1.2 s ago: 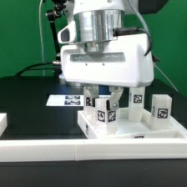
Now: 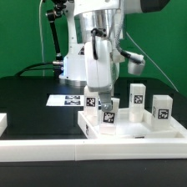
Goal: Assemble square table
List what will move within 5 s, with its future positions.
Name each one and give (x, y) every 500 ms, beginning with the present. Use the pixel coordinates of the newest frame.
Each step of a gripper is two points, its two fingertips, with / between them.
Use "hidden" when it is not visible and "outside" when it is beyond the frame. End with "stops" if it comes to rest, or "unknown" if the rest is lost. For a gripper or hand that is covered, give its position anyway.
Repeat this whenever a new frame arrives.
white table leg: (137, 103) (137, 103) (137, 103) (137, 103) (137, 103) (137, 103) (137, 103) (136, 103) (137, 103) (137, 103) (142, 103)
white table leg: (91, 105) (91, 105) (91, 105) (91, 105) (91, 105) (91, 105) (91, 105) (91, 105) (91, 105) (91, 105) (95, 105)
gripper: (109, 107)/(108, 110) (106, 107)/(110, 113) (100, 108)/(117, 113) (99, 107)/(129, 110) (95, 108)/(130, 108) (89, 110)/(124, 108) (98, 109)/(114, 108) (99, 108)/(114, 109) (102, 107)/(114, 109) (106, 107)/(112, 109) (110, 107)/(110, 110)

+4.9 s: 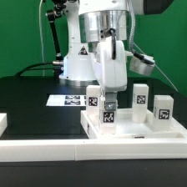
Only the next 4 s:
white table leg: (108, 117) (109, 117) (109, 117) (109, 117) (109, 117) (108, 117) (106, 117) (103, 117) (109, 117)
white square tabletop: (134, 126) (138, 127) (138, 127) (138, 127) (138, 127) (138, 127) (138, 128) (137, 128) (139, 127)
white table leg: (163, 114) (167, 117) (167, 117) (167, 117) (167, 117) (167, 117) (166, 117) (164, 118) (168, 117)
white table leg: (140, 103) (150, 105) stops
white table leg: (93, 105) (101, 104) stops
gripper: (108, 107)/(110, 110) (111, 107)/(111, 111) (106, 106)/(118, 113) (100, 107)/(124, 111) (98, 108)/(130, 110) (97, 109)/(126, 109) (99, 109)/(114, 109) (97, 109)/(112, 110) (106, 105)/(133, 109)

